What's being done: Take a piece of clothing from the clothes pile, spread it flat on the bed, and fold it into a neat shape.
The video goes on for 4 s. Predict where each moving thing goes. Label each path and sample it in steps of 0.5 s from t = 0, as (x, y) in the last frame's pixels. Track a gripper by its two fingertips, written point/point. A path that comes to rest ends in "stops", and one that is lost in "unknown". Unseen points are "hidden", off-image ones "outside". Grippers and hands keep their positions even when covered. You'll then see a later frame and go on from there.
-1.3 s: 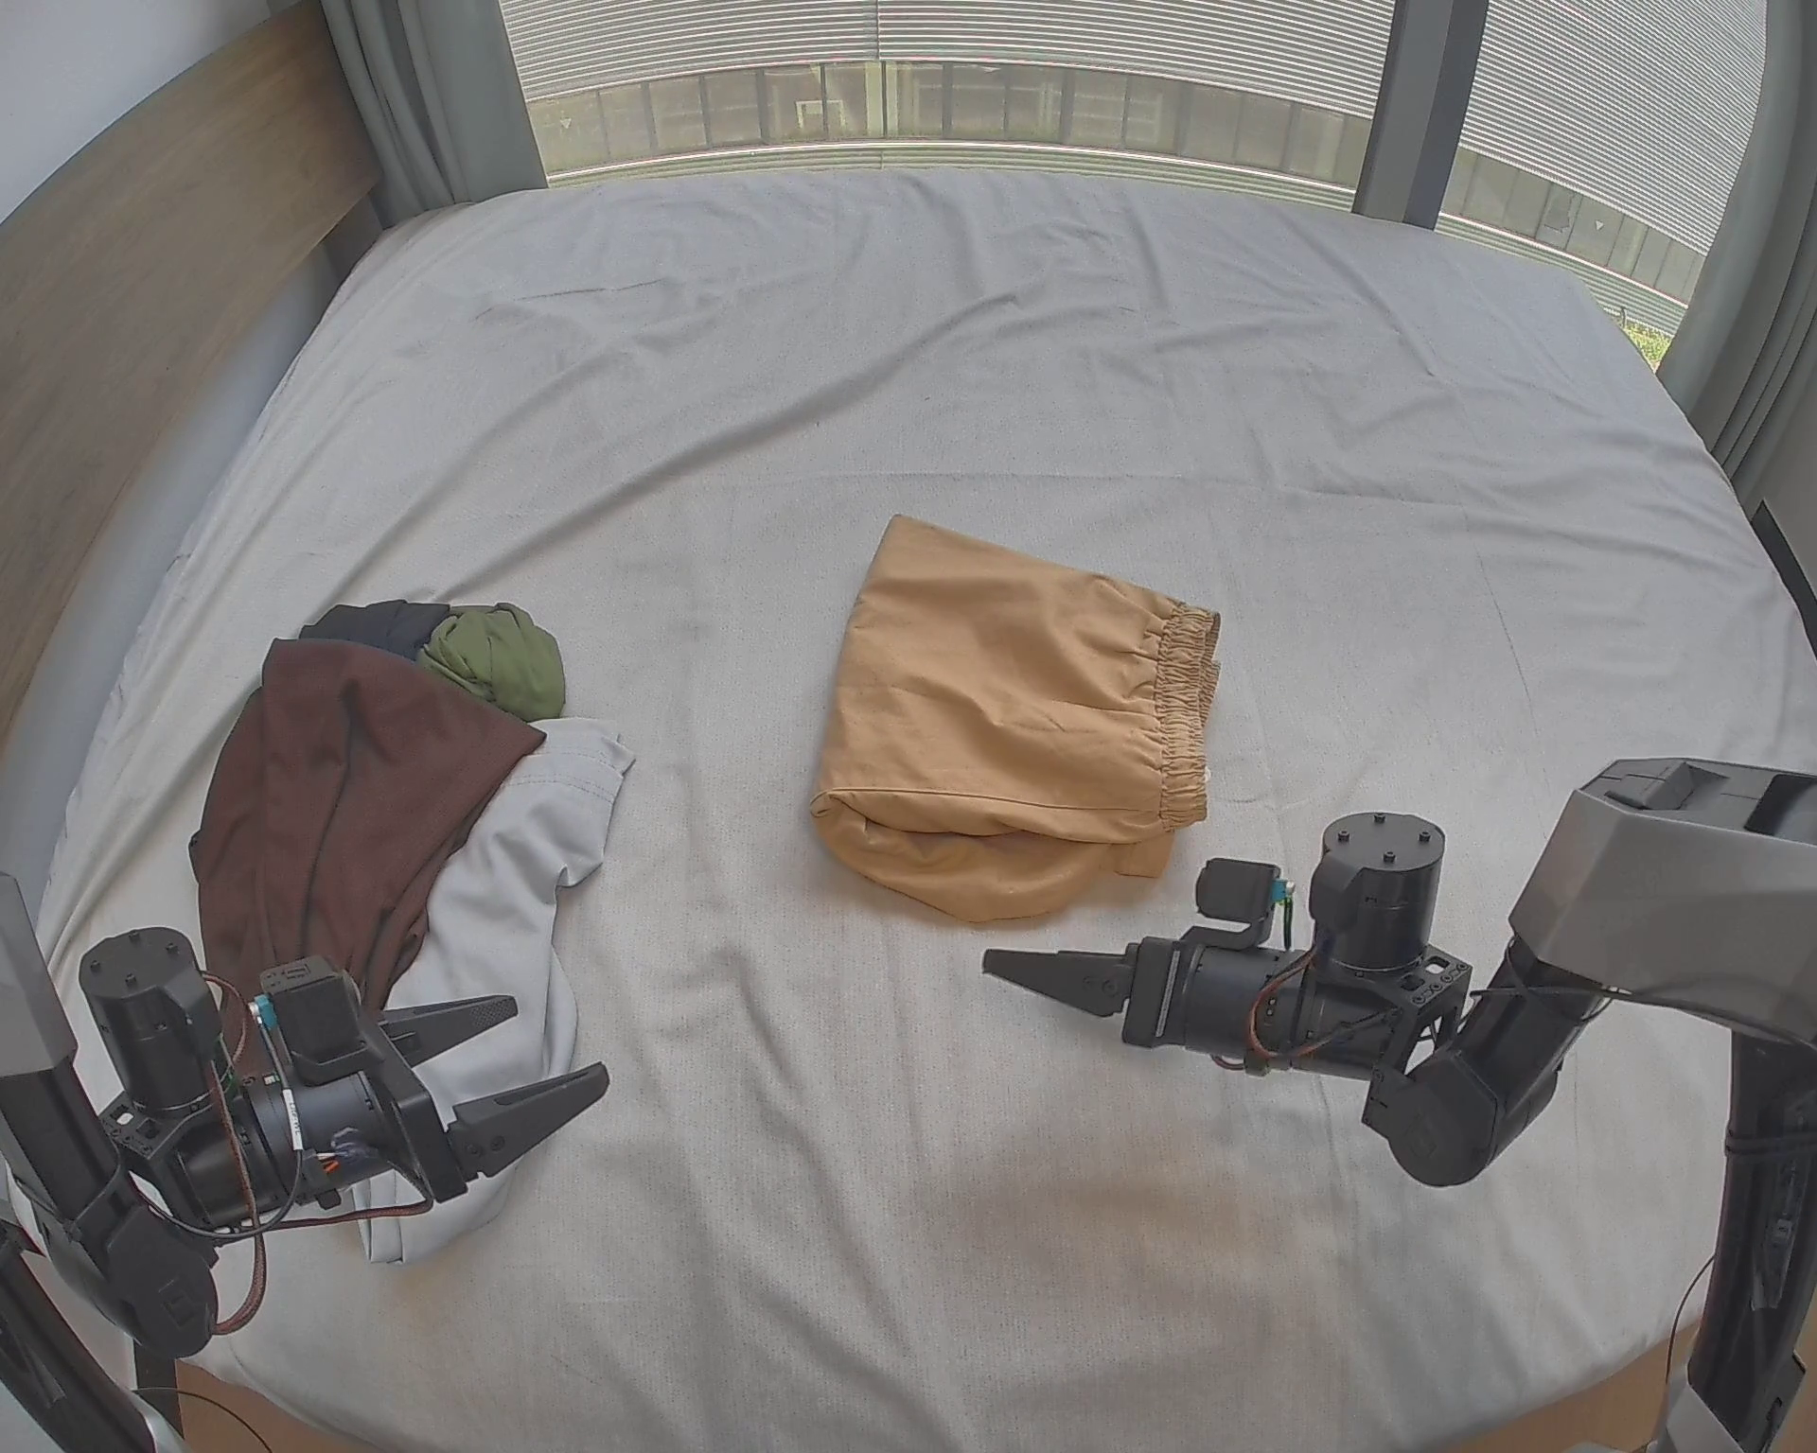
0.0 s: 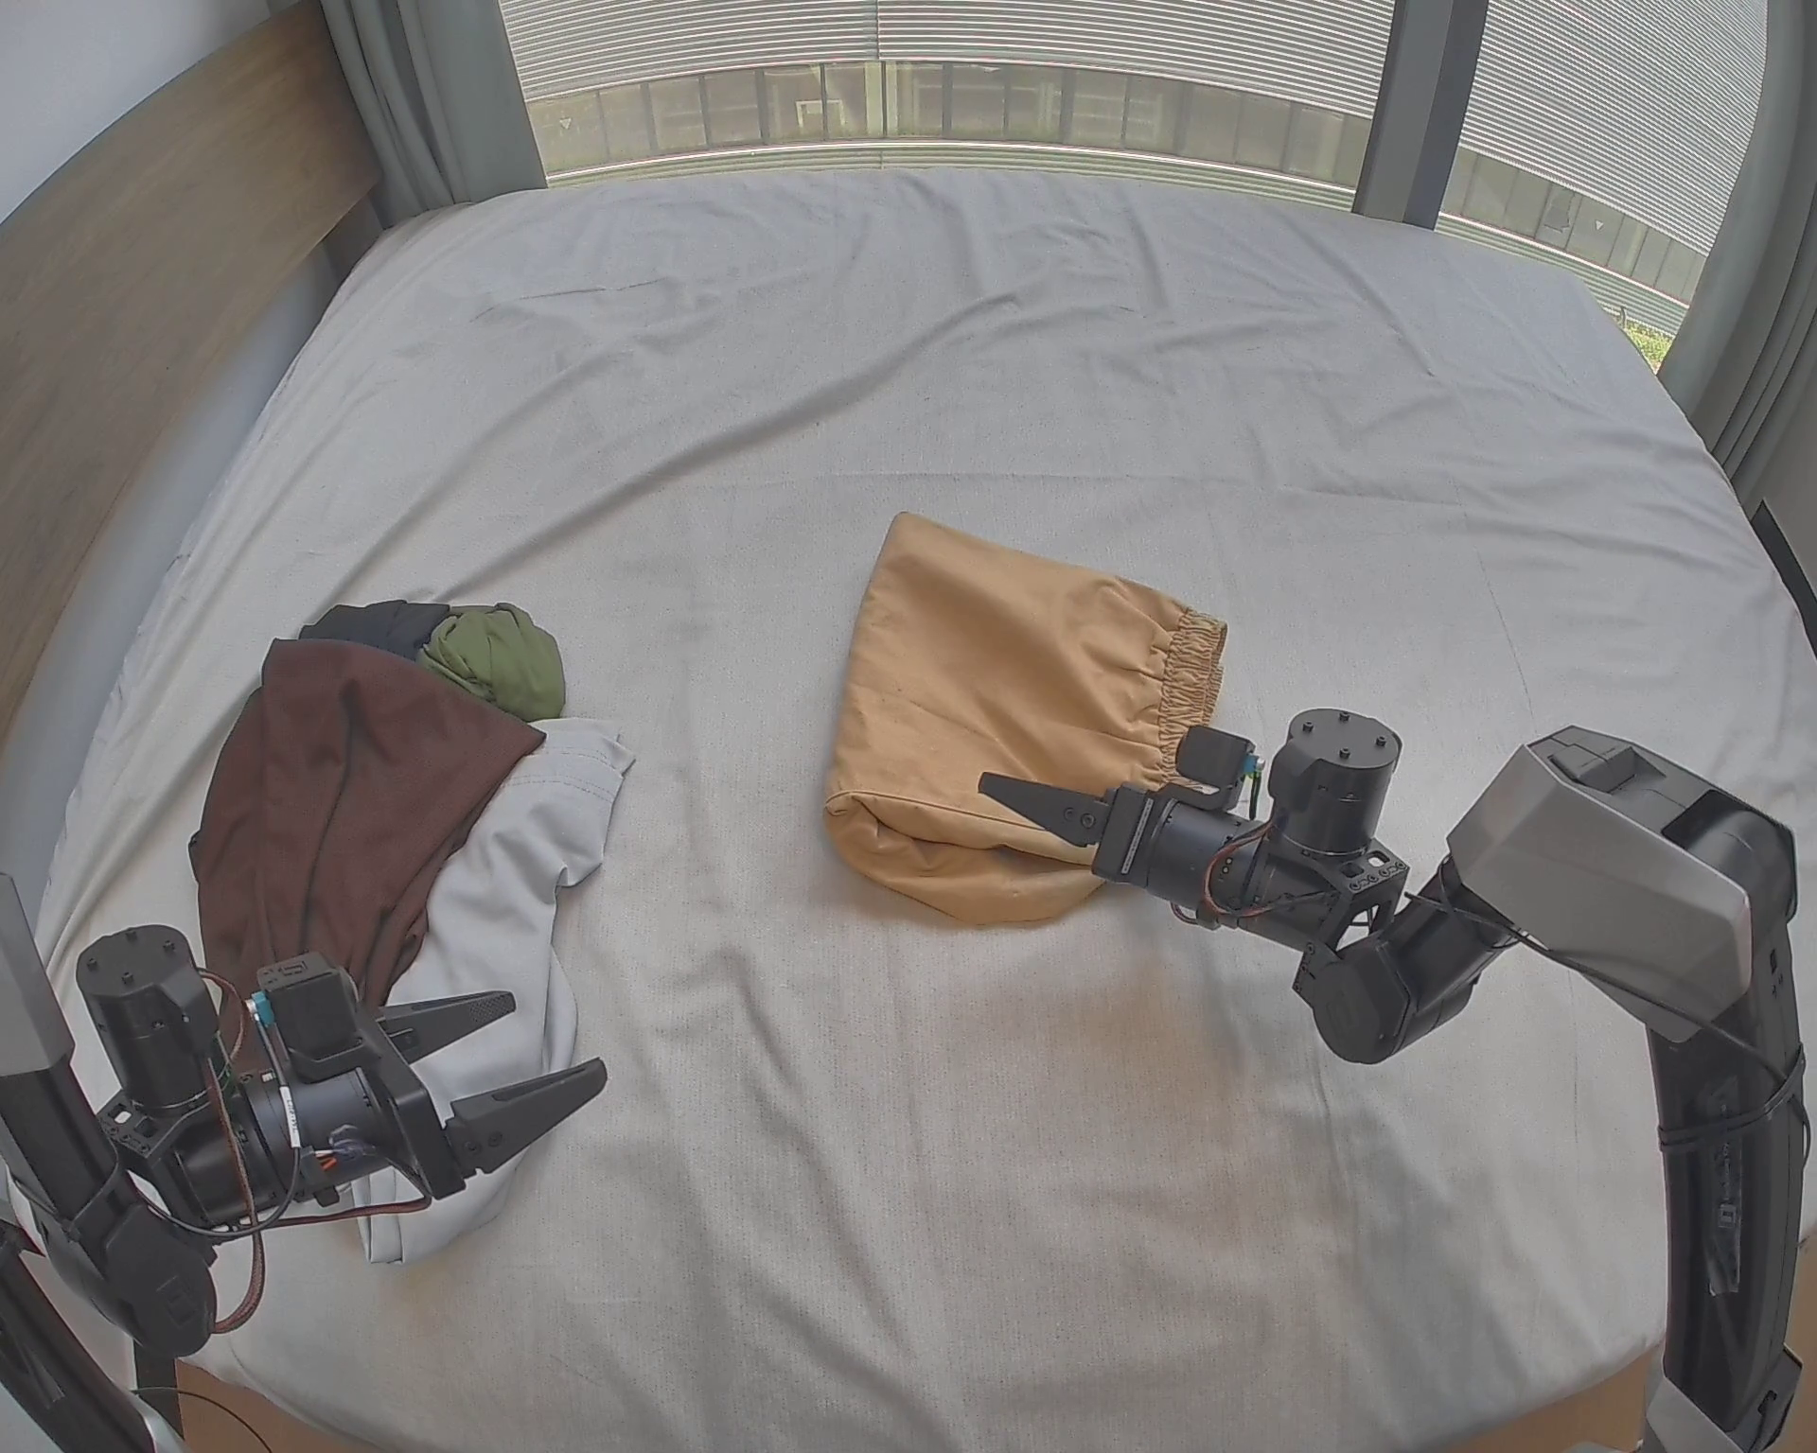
robot's left gripper: (511, 999)/(597, 1071) (494, 942)/(557, 988) (368, 933)/(355, 1016) (211, 1120)/(131, 1284) outside (74, 1194)/(206, 1287) (65, 1205)/(191, 1273) (86, 1217)/(210, 1291) (82, 1216)/(212, 1291)
robot's right gripper: (990, 775)/(1054, 792) (1059, 662)/(1121, 682) (1492, 604)/(1508, 600) outside (1762, 1167)/outside (1747, 1179)/outside (1731, 1198)/outside (1722, 1203)/(1814, 1142) (1719, 1206)/(1812, 1144)

